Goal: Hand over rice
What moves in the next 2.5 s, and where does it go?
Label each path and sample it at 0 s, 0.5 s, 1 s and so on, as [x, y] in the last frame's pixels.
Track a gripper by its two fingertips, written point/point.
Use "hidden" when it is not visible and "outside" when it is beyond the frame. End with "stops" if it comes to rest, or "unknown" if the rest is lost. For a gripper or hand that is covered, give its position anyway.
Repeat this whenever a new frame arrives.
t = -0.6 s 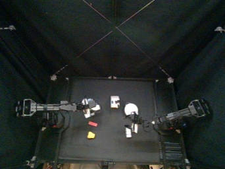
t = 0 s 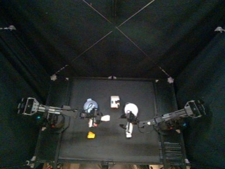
white toy rice piece: [105, 118] [107, 122] stops
right gripper: [119, 125]/[119, 118] [115, 125]/[115, 117] [113, 125]/[114, 118] [110, 126]/[111, 119] stops

